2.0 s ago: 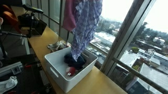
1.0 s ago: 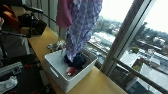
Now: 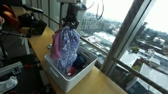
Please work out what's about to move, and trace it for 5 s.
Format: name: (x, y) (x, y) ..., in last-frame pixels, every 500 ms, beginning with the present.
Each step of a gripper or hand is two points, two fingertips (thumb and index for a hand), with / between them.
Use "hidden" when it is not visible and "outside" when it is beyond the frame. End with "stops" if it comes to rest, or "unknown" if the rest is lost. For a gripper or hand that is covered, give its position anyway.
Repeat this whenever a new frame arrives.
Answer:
purple checkered garment: (68, 49) (66, 56) (67, 59) (67, 61) (67, 63) stops
pink cloth: (56, 45) (55, 54) (56, 60) (57, 62) stops
human hand: (2, 22)/(4, 20) (1, 22)/(3, 20) (1, 22)/(3, 20) (0, 22)/(2, 20) (0, 22)/(2, 21) outside outside outside outside (0, 22)/(1, 20) (0, 22)/(1, 20)
gripper: (69, 34)/(66, 33) (64, 48)/(61, 47) (67, 51)/(65, 50) (66, 61)/(63, 60) (73, 57)/(65, 55) (71, 46)/(64, 44) (64, 42)/(58, 40) (64, 44)/(58, 42) (66, 50)/(60, 48) (66, 55)/(61, 53) (65, 52)/(63, 52)

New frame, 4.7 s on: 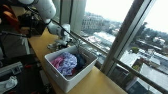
grey and peach cloth: (65, 48) (67, 45) (69, 42) (72, 35) (78, 30) (81, 31) (80, 37) (77, 44) (73, 51) (71, 57) (71, 57)
gripper: (66, 54)/(61, 53) (65, 50)/(64, 50) (66, 43)/(66, 43) (71, 31)/(71, 31) (78, 21)/(78, 21) (83, 19)/(83, 19) (80, 25)/(80, 25) (75, 35)/(75, 35) (68, 48)/(68, 48) (64, 54)/(64, 54) (65, 54)/(65, 54)

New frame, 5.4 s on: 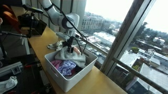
brown plush toy: hidden hidden hidden hidden hidden hidden hidden hidden hidden (59, 49) (66, 42)
gripper: (67, 54)/(65, 53) (73, 42)/(68, 39) (68, 35)/(61, 32) (64, 42)/(57, 40) (63, 48)/(57, 45) (61, 51)/(55, 48) (60, 55)/(54, 52) (58, 57)/(55, 55) (57, 56)/(56, 56) (60, 50)/(59, 50) (65, 42)/(65, 42)

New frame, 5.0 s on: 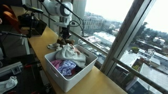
grey and peach cloth: (71, 55) (71, 56) (71, 57) (71, 58) (71, 59) (71, 58) stops
brown plush toy: (66, 42) (74, 40) (73, 45) (71, 52) (69, 58) (70, 55) stops
gripper: (65, 42)/(65, 42) (73, 39)/(72, 39) (72, 43)/(72, 43) (68, 51)/(68, 51) (66, 59)/(65, 59) (71, 53)/(67, 51) (73, 37)/(66, 35) (66, 38)/(60, 37) (64, 41)/(58, 39) (62, 44)/(56, 42) (61, 47)/(58, 46)

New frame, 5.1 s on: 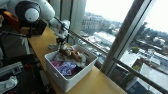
white cloth: (57, 46) (64, 45) (70, 44) (72, 46) (70, 49) (68, 53) (66, 58) (66, 60) (68, 59) (67, 60) (67, 60)
gripper: (61, 48)/(58, 46) (65, 48)/(65, 48) (72, 45)/(72, 44) (73, 37)/(72, 37) (75, 37)/(74, 37) (68, 47)/(67, 46) (58, 65)/(57, 64) (59, 66)/(56, 63) (68, 49)/(62, 46) (70, 39)/(64, 36) (70, 39)/(64, 36)

